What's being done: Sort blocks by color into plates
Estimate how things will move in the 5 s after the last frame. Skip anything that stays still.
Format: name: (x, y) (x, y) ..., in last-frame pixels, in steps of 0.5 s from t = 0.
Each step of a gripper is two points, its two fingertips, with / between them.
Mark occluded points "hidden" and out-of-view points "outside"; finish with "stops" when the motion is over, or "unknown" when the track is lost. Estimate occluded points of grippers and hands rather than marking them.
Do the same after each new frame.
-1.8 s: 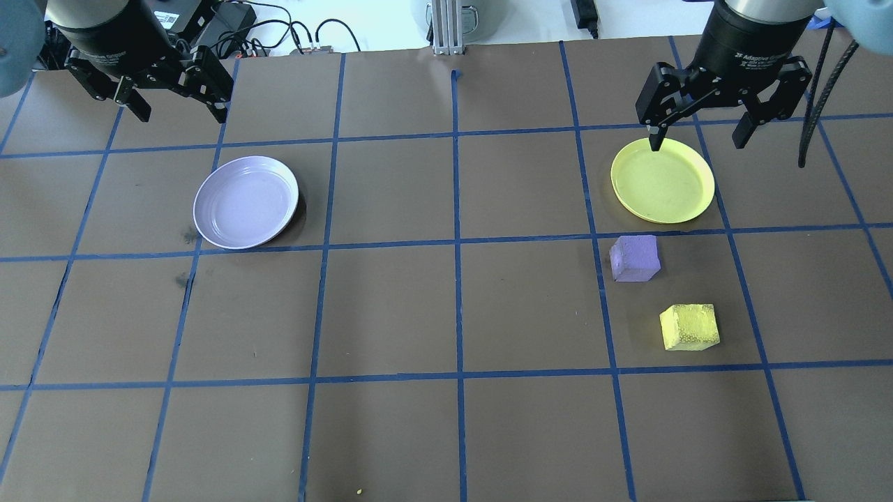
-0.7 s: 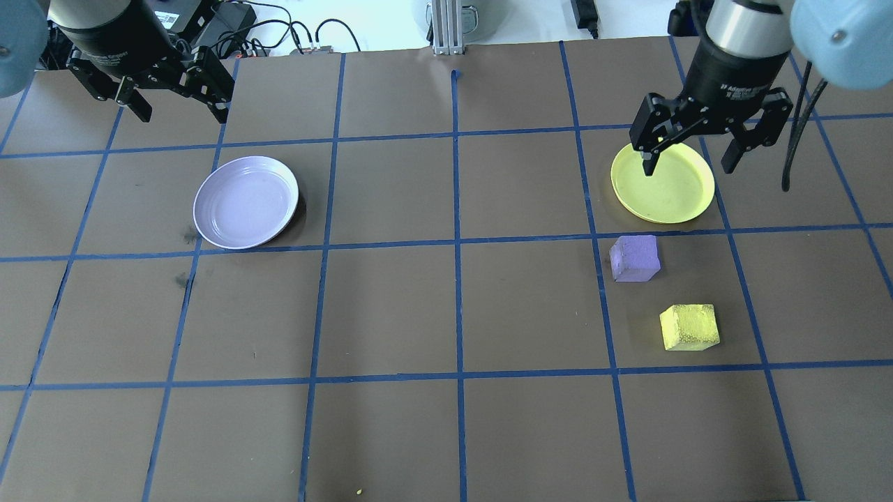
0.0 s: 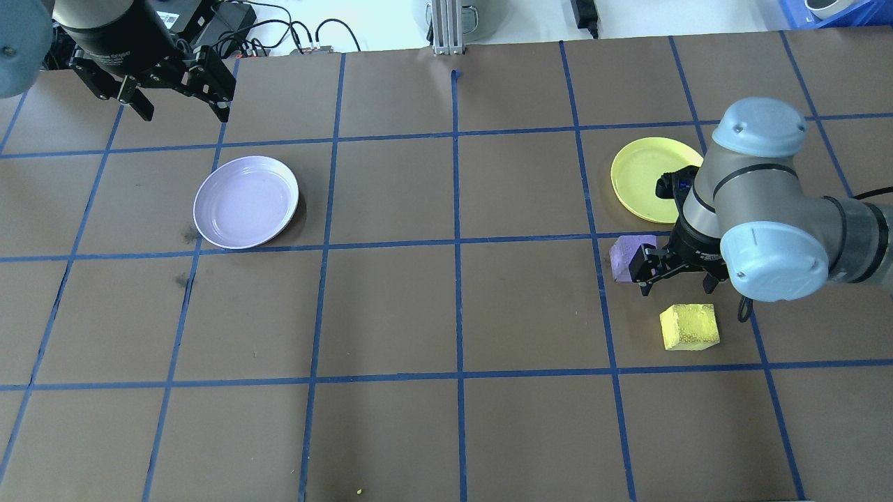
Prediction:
yellow foam block: (689, 326) (689, 326) (689, 326) (693, 320) (707, 249) (702, 186) (670, 169) (661, 170) (661, 170) hidden hidden
robot's right gripper: (647, 293)/(703, 292) (661, 318)/(716, 315) (672, 329)/(703, 327) (673, 329)/(705, 328) (691, 264)/(731, 262) (682, 184)/(720, 182) (646, 168)/(696, 167) (641, 169)/(691, 168) (623, 197)/(676, 196) (618, 258)/(658, 257) (621, 265)/(650, 264)

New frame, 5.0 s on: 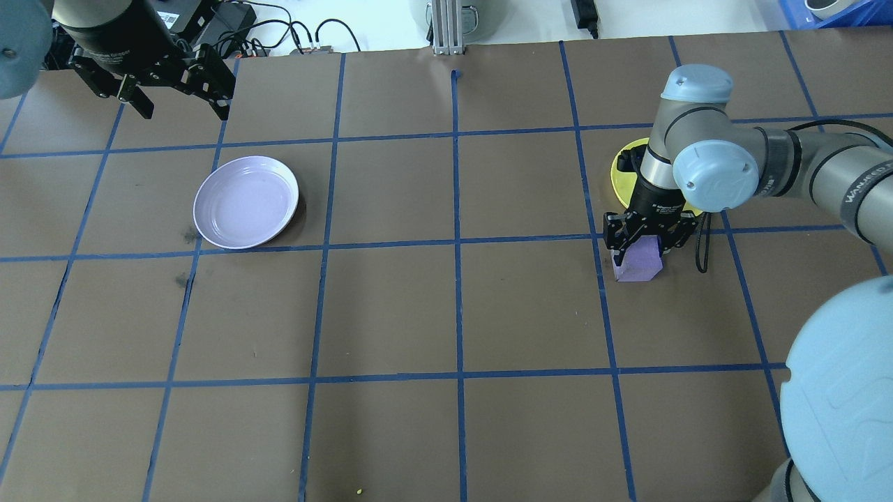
purple foam block: (638, 258) (579, 251) (467, 263) (404, 274) (395, 279) (395, 279) (395, 279) (395, 279) (395, 279) (395, 279) (375, 269)
robot's left gripper: (152, 113)/(224, 115) (151, 112)/(223, 114) (151, 114)/(222, 116) (160, 126)/(229, 128) (183, 144)/(250, 145) (244, 171)/(309, 169) (334, 216)/(393, 221) (359, 253)/(414, 260) (367, 272)/(419, 280) (396, 289)/(396, 289) (382, 285)/(382, 285)
robot's right gripper: (621, 264)/(649, 264) (562, 256)/(592, 257) (441, 264)/(474, 265) (367, 275)/(420, 278) (377, 252)/(432, 255) (481, 202)/(543, 201) (544, 166)/(614, 169) (550, 167)/(623, 170) stops

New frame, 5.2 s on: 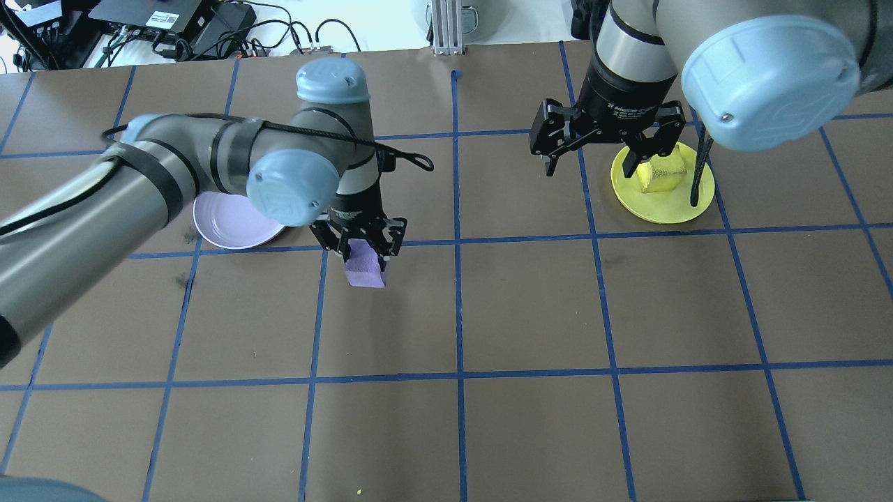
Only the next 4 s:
purple foam block: (366, 264) (276, 177) (235, 162) (241, 171) (243, 181) stops
robot's left gripper: (365, 267)/(365, 267) (273, 181)/(273, 181) (232, 166)/(232, 166) (229, 173)/(248, 173) (214, 179)/(262, 179) (201, 162)/(253, 162) (157, 141)/(221, 139) (169, 139)/(240, 135) (177, 140)/(249, 136)

